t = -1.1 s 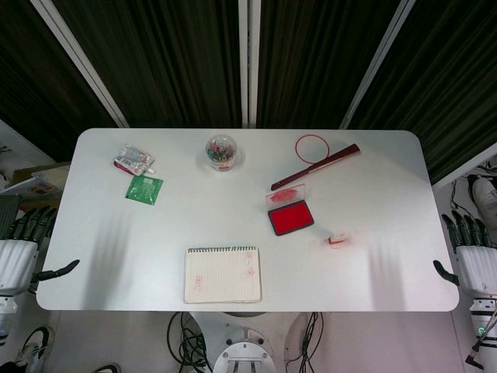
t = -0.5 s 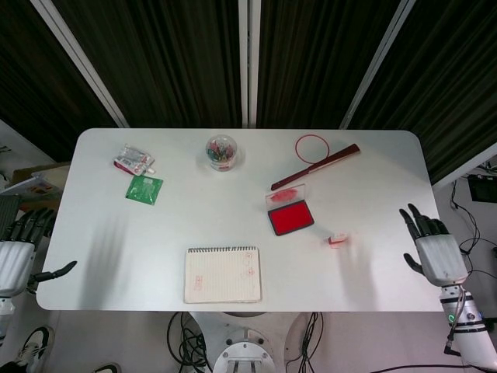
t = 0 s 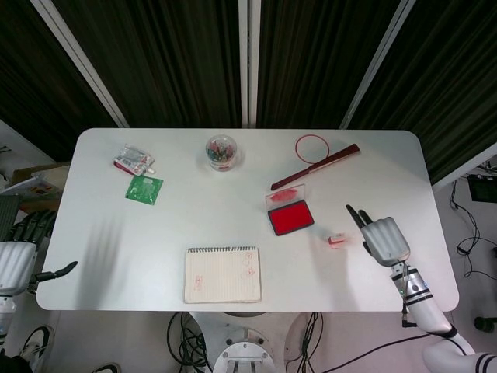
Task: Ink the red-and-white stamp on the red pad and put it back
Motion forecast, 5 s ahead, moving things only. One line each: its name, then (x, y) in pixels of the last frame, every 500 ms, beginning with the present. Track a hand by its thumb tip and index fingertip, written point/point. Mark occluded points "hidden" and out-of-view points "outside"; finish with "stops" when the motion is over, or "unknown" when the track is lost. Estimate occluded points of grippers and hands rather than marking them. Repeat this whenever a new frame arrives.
red-and-white stamp: (337, 239) (337, 239) (337, 239) (337, 238) (337, 237) (337, 236) (329, 229) (315, 221) (301, 216) stops
left robot hand: (77, 263)/(56, 213) (75, 262)/(53, 212) (74, 262)/(52, 211) (74, 261)/(52, 212) (74, 262)/(52, 212) (74, 261)/(52, 211) (73, 261)/(52, 211) (71, 260)/(49, 210) (69, 259)/(46, 210) stops
right robot hand: (364, 243)/(347, 206) (344, 242)/(330, 217) (340, 242)/(329, 222) (339, 242)/(329, 224) (338, 241)/(330, 227) (338, 240)/(331, 228) (329, 233)/(323, 223) (315, 226)/(309, 215) (301, 221)/(293, 208) stops

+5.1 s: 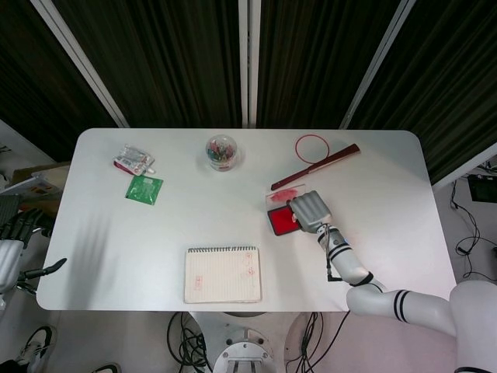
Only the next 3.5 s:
red-and-white stamp: (300, 216) (316, 223) (338, 237) stops
right robot hand: (299, 221)/(292, 208) (316, 229)/(310, 218) (338, 241)/(333, 232) (338, 242)/(334, 234) (337, 242)/(333, 233) (337, 242)/(331, 231) (338, 243)/(325, 222) (367, 251)/(354, 210)

